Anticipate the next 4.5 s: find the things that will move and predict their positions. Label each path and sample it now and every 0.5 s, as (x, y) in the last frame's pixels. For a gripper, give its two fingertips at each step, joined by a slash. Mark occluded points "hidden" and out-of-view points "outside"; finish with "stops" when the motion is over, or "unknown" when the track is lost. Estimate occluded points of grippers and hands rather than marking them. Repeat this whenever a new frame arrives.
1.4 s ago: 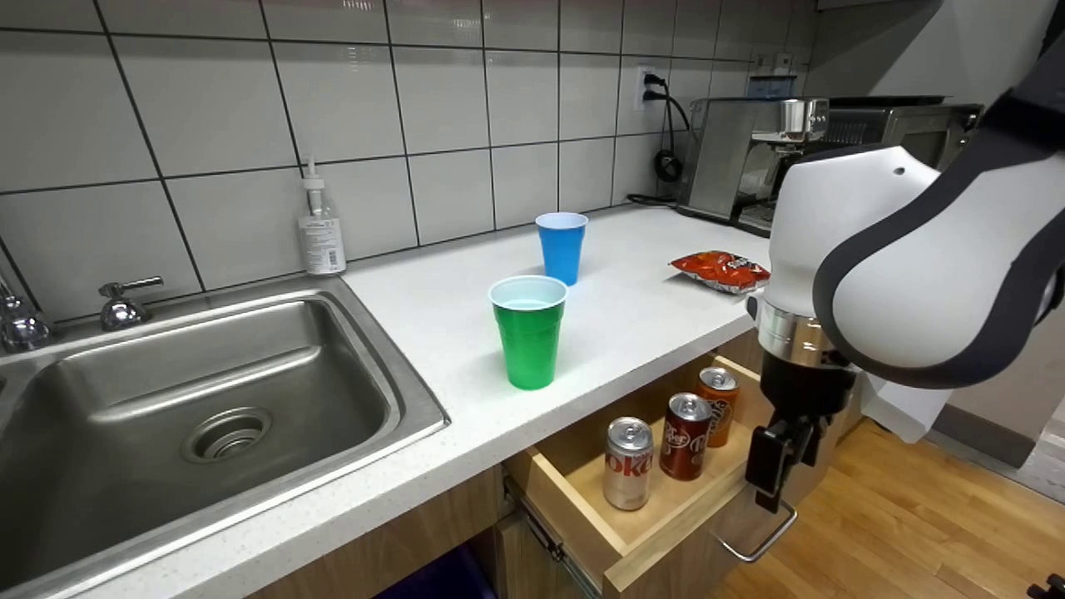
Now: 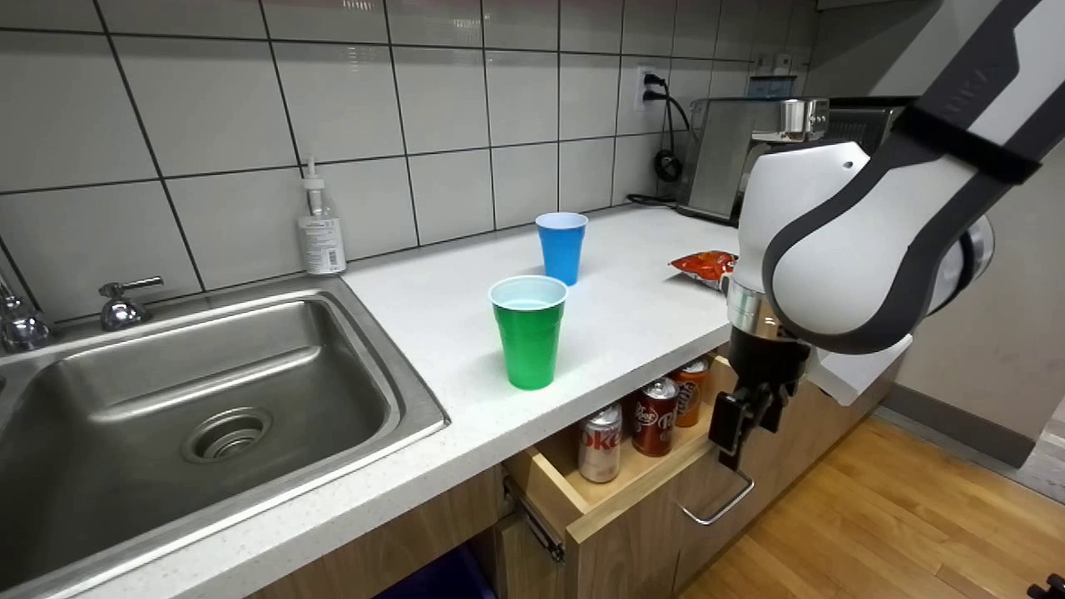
wooden drawer with metal handle: (642, 466) (632, 458) (622, 450) (617, 447) stops
gripper: (765, 429)/(732, 465) (749, 418)/(716, 453) (736, 410)/(703, 443) (729, 402)/(695, 434) (728, 400)/(694, 431) (738, 398)/(704, 429) (769, 390)/(734, 421) (795, 362)/(757, 390) (810, 324)/(772, 352) (816, 315)/(776, 344)

